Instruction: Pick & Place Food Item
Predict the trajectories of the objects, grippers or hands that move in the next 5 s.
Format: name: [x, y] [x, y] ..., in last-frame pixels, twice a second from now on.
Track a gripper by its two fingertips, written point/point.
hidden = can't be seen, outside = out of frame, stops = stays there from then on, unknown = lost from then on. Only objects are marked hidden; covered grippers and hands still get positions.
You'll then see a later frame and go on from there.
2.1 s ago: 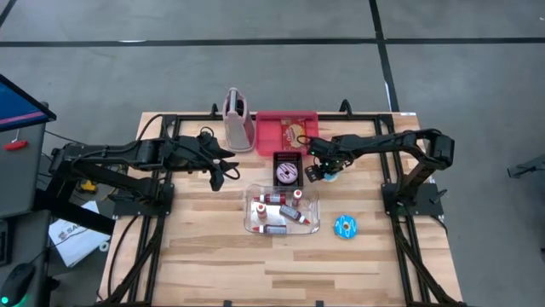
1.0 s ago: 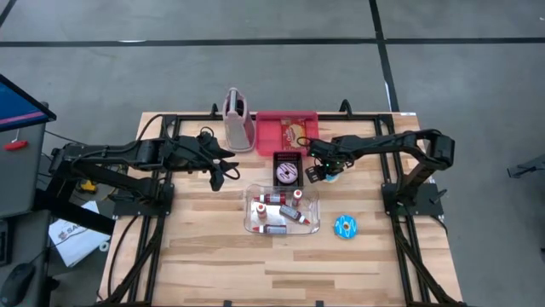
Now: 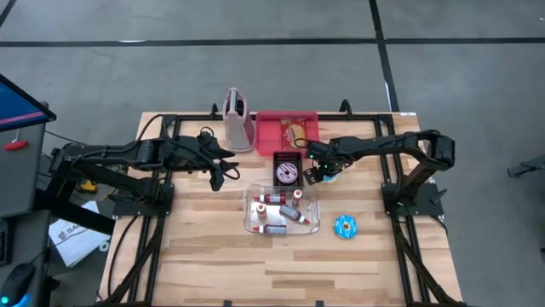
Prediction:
light blue sprinkled donut: [329, 173] [329, 173] [329, 173] [329, 173] [324, 170] [311, 159] [301, 162] [290, 163] stops
robot's right gripper: [315, 178]/[324, 173] [316, 177]/[325, 173] [317, 177]/[325, 173] [318, 176]/[324, 174] [312, 172]/[318, 170] [300, 161]/[306, 158] [290, 161]/[295, 159] [277, 165]/[282, 163] [280, 164]/[286, 160] stops

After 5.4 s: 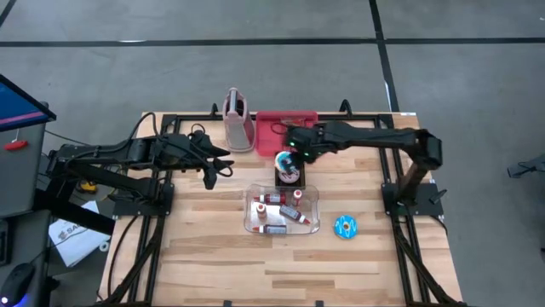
blue donut with white drizzle: [345, 227] [345, 227] [345, 227] [345, 227] [345, 227] [344, 222] [336, 203] [320, 192] [303, 182] [292, 177] [292, 177]
robot's right gripper: [292, 161]/[299, 157] [335, 190]/[345, 187] [341, 221]/[352, 216] [348, 226]/[360, 220] [347, 228]/[359, 224] [346, 227]/[351, 226] [342, 195]/[345, 194] [316, 154]/[320, 153] [295, 166]/[298, 164] [294, 174]/[297, 172] [293, 175]/[299, 170]

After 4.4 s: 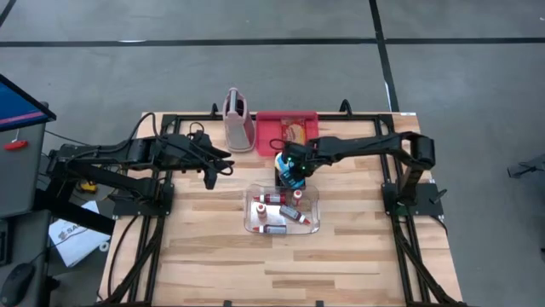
robot's left gripper: [231, 155]/[234, 162] [232, 156]/[234, 163] [232, 156]/[234, 163] [211, 150]/[213, 157] [217, 153]/[219, 159] [212, 161]/[214, 167] [214, 165]/[216, 172] [217, 170]/[219, 176] stops
robot's right gripper: [294, 175]/[297, 173] [294, 174]/[298, 170] [293, 173]/[302, 166] [325, 154]/[336, 148] [336, 169]/[346, 163] [329, 171]/[338, 165] [320, 169]/[327, 160] [307, 173]/[309, 162] [333, 179]/[334, 169] [337, 182]/[338, 172] [334, 193]/[335, 186]

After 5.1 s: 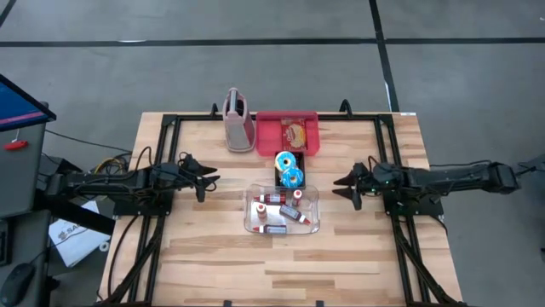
robot's right gripper: [333, 191]/[334, 184] [334, 197]/[333, 189] [348, 192]/[347, 184] [347, 192]/[346, 182] [346, 186]/[347, 176] stops

